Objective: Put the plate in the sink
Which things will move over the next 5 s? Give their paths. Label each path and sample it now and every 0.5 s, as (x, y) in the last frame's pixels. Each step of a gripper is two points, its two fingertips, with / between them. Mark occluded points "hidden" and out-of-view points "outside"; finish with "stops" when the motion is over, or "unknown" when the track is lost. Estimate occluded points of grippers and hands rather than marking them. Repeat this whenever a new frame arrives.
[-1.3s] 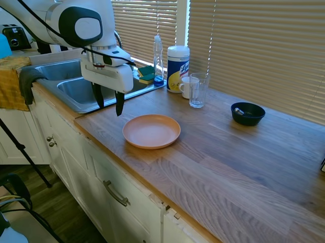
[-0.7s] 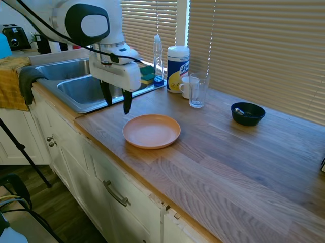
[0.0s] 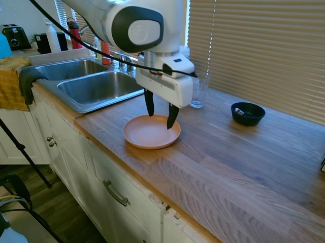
peach plate: (151, 132) (151, 132) (151, 132) (148, 130) (146, 128) (145, 126) (142, 122) (117, 88) (104, 73) (97, 77) (93, 91)
gripper: (171, 129)/(155, 117) (175, 146)/(158, 131) (173, 145)/(156, 130) (171, 141)/(161, 132) (168, 139)/(165, 136) (166, 137)/(165, 136) (161, 128)/(161, 128) (138, 91)/(138, 91) (122, 75)/(122, 75) (112, 73)/(112, 73) (108, 92)/(108, 92)

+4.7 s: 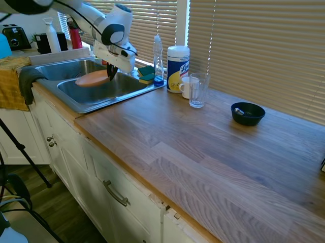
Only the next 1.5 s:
peach plate: (95, 78) (93, 97) (95, 104) hidden
gripper: (111, 77)/(111, 77) (107, 97)/(107, 97) (108, 102)/(108, 102) (112, 99)/(106, 97)

